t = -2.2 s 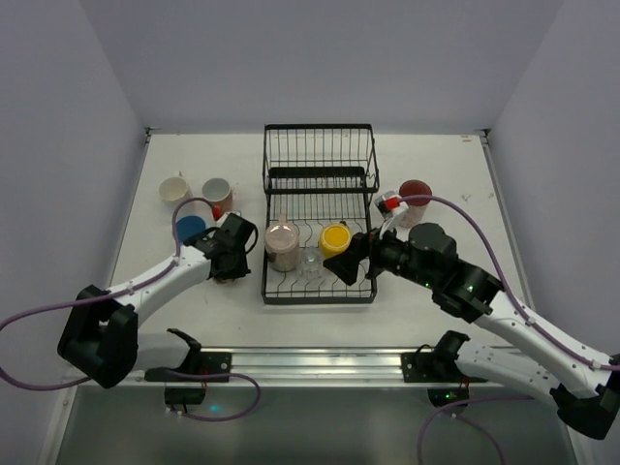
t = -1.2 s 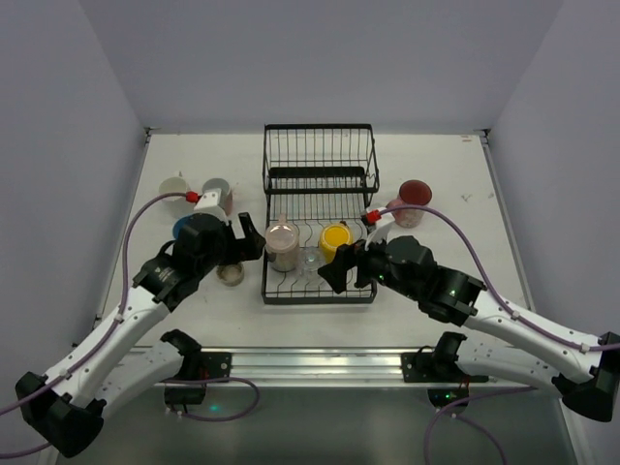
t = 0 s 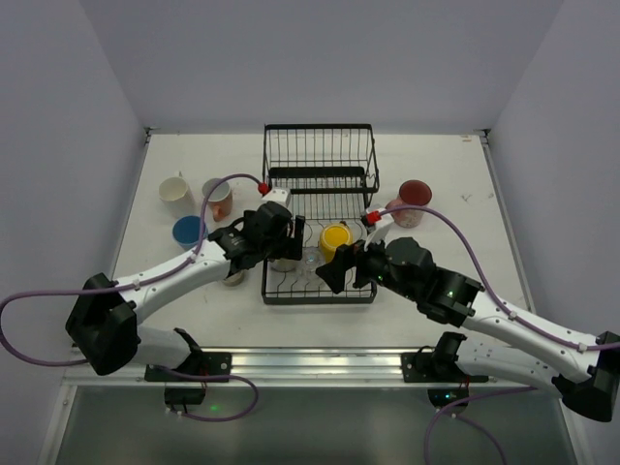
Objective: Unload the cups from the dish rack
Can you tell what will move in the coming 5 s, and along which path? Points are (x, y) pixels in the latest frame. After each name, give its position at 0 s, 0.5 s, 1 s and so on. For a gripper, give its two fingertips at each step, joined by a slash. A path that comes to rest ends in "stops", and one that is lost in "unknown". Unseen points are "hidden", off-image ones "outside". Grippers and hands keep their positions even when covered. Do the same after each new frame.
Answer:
pale pink mug: (282, 245) (282, 245) (282, 242) (279, 229) (286, 222) (306, 222) (325, 237) (368, 254) (421, 253) (415, 242) (409, 243)
robot's left gripper: (264, 242)/(298, 246) (267, 236)/(299, 241) (263, 235)/(295, 240) (257, 225)/(289, 231) (261, 220)/(290, 227) (289, 222)/(306, 229) (296, 232)/(305, 241) (250, 218)/(276, 231) (242, 244)/(274, 254) (266, 255)/(296, 265) (283, 264)/(313, 276)
robot's right gripper: (317, 270)/(345, 254) (314, 273)/(340, 257) (311, 273)/(336, 257) (301, 259)/(323, 249) (305, 250)/(323, 247) (306, 247)/(312, 239) (316, 258)/(315, 255) (363, 260)/(365, 259) (417, 245)/(422, 246) (402, 235)/(407, 236) (395, 240)/(399, 241)

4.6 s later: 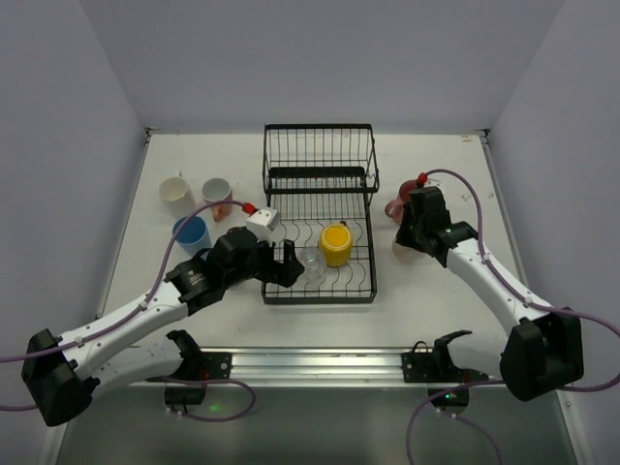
clear glass: (311, 264) (311, 264) (311, 264) hidden (310, 243) (319, 247) (339, 242) hidden hidden (449, 216) (445, 221)
robot's left gripper: (273, 257)/(302, 268) (288, 260)/(318, 273) (292, 255)/(323, 269) (300, 255)/(321, 265) (300, 240)/(319, 249) (315, 246)/(327, 253) (313, 241)/(327, 253) (275, 238)/(302, 249) (283, 258)/(314, 269) (303, 251)/(334, 265) (318, 242)/(348, 257)
robot's right gripper: (399, 235)/(403, 236) (395, 241)/(399, 242) (382, 229)/(414, 235) (371, 238)/(396, 240) (344, 257)/(356, 252) (339, 256)/(339, 251) (347, 246)/(346, 245) (424, 188)/(425, 188) (460, 199)/(462, 200) (440, 209)/(441, 209) (428, 205)/(448, 216)

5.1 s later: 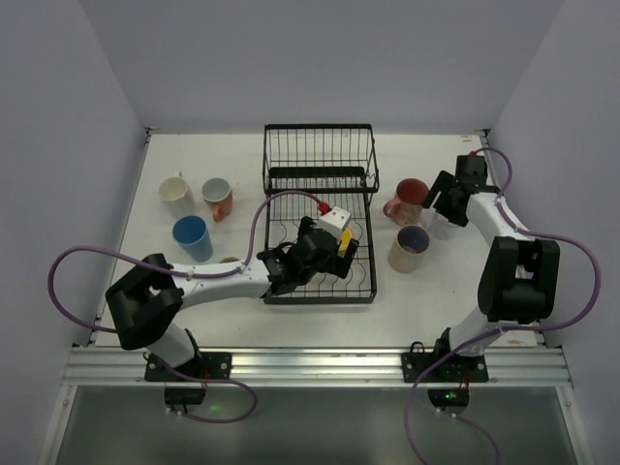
yellow mug: (336, 244) (342, 244) (344, 244) (331, 250) (331, 239) (342, 235) (372, 229) (408, 224) (461, 250) (450, 263) (449, 264)
robot's left gripper: (318, 240)/(349, 256) (323, 234)/(353, 250) (332, 230)/(358, 243) (312, 241)/(339, 254) (311, 223)/(335, 233) (326, 225)/(344, 233) (320, 225)/(337, 234) (253, 219)/(282, 229) (225, 250)/(260, 261) (219, 251)/(254, 262) (214, 249)/(249, 259)
robot's right gripper: (426, 207)/(449, 219) (421, 194)/(449, 211) (413, 202)/(441, 215) (370, 240)/(390, 242) (357, 248)/(366, 241) (345, 255)/(345, 249) (347, 247)/(347, 246) (399, 221)/(402, 221) (446, 243)/(448, 245) (437, 256)/(441, 258) (434, 232)/(459, 250)

